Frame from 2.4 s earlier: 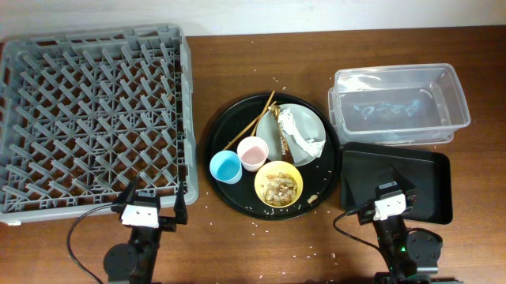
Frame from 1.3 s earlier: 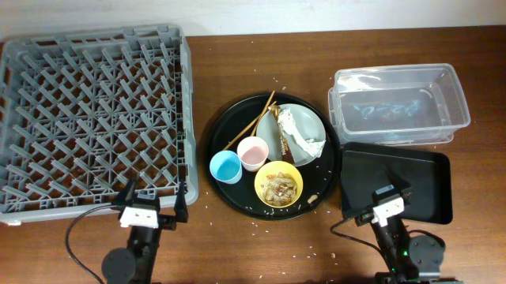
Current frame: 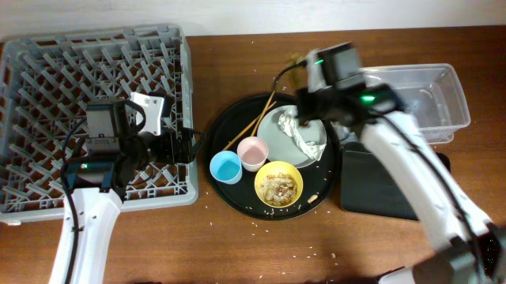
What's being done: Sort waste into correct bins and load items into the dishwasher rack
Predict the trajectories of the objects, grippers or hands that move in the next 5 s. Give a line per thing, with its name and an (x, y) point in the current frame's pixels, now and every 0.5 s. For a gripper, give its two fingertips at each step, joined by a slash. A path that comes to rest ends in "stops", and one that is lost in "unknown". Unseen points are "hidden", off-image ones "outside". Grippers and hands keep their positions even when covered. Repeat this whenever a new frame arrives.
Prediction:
gold snack wrapper: (297, 73) (355, 92) (386, 109) (381, 116) hidden (399, 115) hidden hidden (399, 115) stops
crumpled white napkin: (300, 136) (301, 136) (319, 110) (345, 71) hidden (367, 108) hidden hidden (367, 108) stops
pink cup: (252, 153) (252, 153) (252, 153) (252, 153) (253, 153) (249, 151) (242, 143) (247, 141) (228, 120) (166, 141) (104, 162)
left gripper: (202, 134)/(201, 142) (202, 134)/(201, 142) (202, 134)/(201, 142) (202, 134)/(201, 142) (202, 135)/(200, 143) (213, 125)/(213, 137) (243, 121)/(246, 145) (239, 124)/(249, 153) (217, 120)/(228, 129) (182, 120)/(190, 135) (147, 120)/(153, 142)
right gripper: (299, 92)/(304, 93) (299, 119)/(308, 121) (315, 112)/(324, 115) (320, 96)/(326, 104) (278, 135)/(285, 143) (256, 140)/(260, 146) (256, 121)/(256, 132) (264, 110)/(266, 128) (294, 80)/(281, 109) (266, 115)/(263, 133) (237, 150)/(245, 158)

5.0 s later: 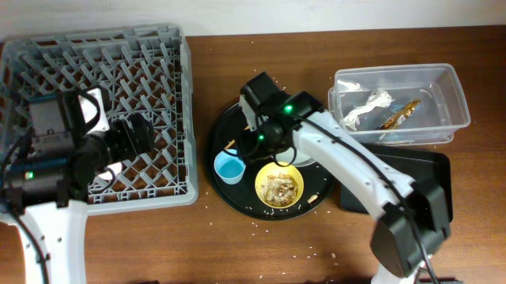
blue cup: (229, 166) (261, 136) (257, 148) (200, 129) (87, 153) (60, 165) stops
yellow bowl: (278, 185) (278, 185) (278, 185) (278, 185) (278, 185) (278, 185) (278, 185) (278, 185) (283, 187) (304, 170) (346, 148)
food scraps: (278, 189) (278, 189) (278, 189) (278, 189) (278, 189) (278, 189) (278, 189) (278, 189) (283, 191) (305, 175) (352, 166)
left gripper: (147, 120)/(153, 142) (191, 126)/(194, 135) (233, 139)/(245, 161) (195, 125)/(207, 140) (92, 139)/(98, 150) (59, 139)/(58, 158) (99, 141)/(107, 174) (126, 198)/(135, 234) (130, 211)/(138, 248) stops
right gripper: (237, 150)/(245, 158) (278, 114)/(277, 124) (273, 117)/(276, 129) (278, 116)/(284, 122) (260, 129)/(267, 141) (255, 133)/(265, 154) (253, 127)/(262, 147) (257, 126)/(267, 150) (260, 155)/(270, 168) (282, 163)/(291, 164) (341, 140)/(347, 147)

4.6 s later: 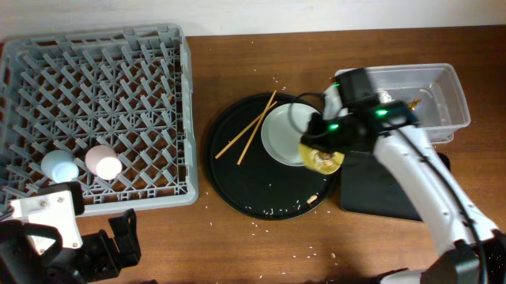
yellow bowl: (321, 151) (352, 148) (351, 163) (272, 180) (256, 184) (256, 184) (256, 184) (257, 184) (196, 136) (158, 121) (157, 132)
food scraps: (323, 157) (360, 169) (366, 172) stops
left gripper: (130, 211)/(138, 248) (130, 211)/(138, 248) (130, 211)/(138, 248) (130, 211)/(138, 248) (130, 211)/(138, 248) (130, 211)/(138, 248) (135, 167)/(140, 201) (214, 176)/(222, 182) (204, 133)/(212, 131) (163, 117)/(162, 124) (224, 136)/(227, 137)
right gripper: (302, 140)/(310, 144) (351, 140)/(356, 148) (349, 153)/(354, 159) (253, 182)/(262, 182) (321, 178)/(361, 158) (343, 180)/(389, 163) stops

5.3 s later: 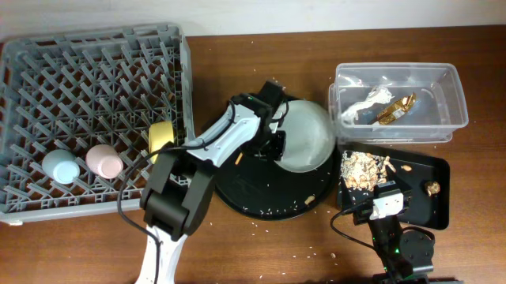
pale grey plate: (300, 136) (221, 100) (138, 99) (84, 105) (77, 116) (76, 121) (62, 97) (84, 106) (85, 116) stops
left gripper: (276, 153)/(283, 148) (192, 99)/(201, 98) (124, 92)/(133, 92) (77, 95)/(85, 94) (59, 114)/(66, 115) (46, 121)/(52, 128) (49, 98)/(58, 98) (100, 106)/(112, 106) (103, 112)/(115, 110) (208, 125)/(219, 124) (253, 136)/(261, 135)

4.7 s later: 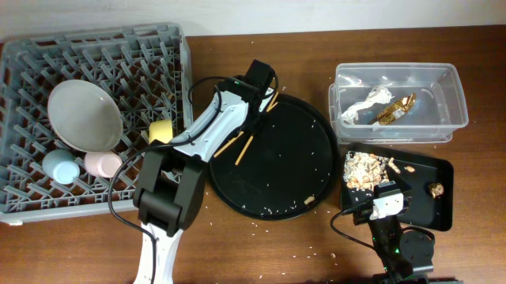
wooden chopstick: (257, 129) (259, 138) (181, 88) (174, 101) (173, 95) stops
wooden chopstick: (246, 130) (246, 131) (244, 131) (244, 131) (244, 131) (228, 109) (165, 96) (169, 96) stops
left gripper: (250, 130)/(261, 129) (255, 140)/(262, 138) (177, 88)/(185, 88) (170, 95)/(183, 96) (244, 130)/(255, 133) (225, 107)/(233, 109) (162, 95)/(172, 95) (163, 90)/(174, 89) (186, 97)/(188, 122) (133, 141)/(164, 149) (115, 180)/(165, 176)

